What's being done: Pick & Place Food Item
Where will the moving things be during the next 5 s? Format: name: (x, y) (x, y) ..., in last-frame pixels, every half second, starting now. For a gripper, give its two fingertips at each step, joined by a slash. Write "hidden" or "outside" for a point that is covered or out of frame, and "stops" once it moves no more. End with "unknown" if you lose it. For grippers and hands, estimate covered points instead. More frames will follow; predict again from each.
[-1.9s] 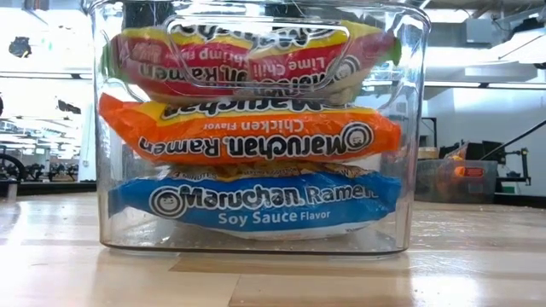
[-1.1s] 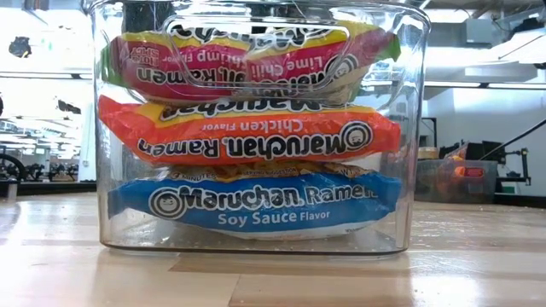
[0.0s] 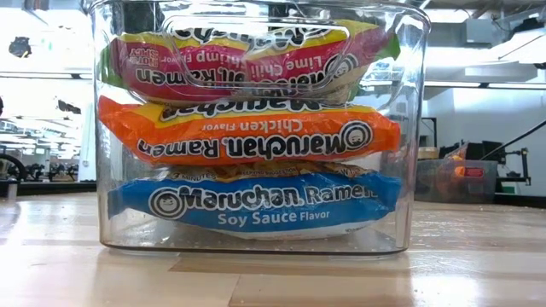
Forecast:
robot's left gripper: (169, 47)/(175, 40) (169, 46)/(176, 39) (169, 46)/(176, 39) (167, 37)/(169, 27) (152, 17)/(155, 5) (161, 16)/(162, 9) outside (153, 21)/(153, 21) (142, 47)/(142, 47) (141, 64)/(141, 64) (144, 84)/(143, 83)
robot's right gripper: (266, 66)/(292, 81) (260, 85)/(287, 99) (272, 57)/(298, 71) (360, 27)/(380, 35) (473, 15)/(484, 24) outside outside outside outside (415, 15)/(415, 15) (412, 8)/(412, 8)

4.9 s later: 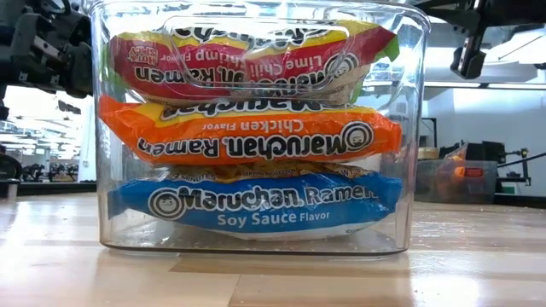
robot's right gripper: (412, 8)/(412, 8) (409, 13)/(409, 13) (411, 21)/(411, 21) (435, 52)/(435, 52) (437, 70)/(437, 70) (435, 74)/(435, 74) stops

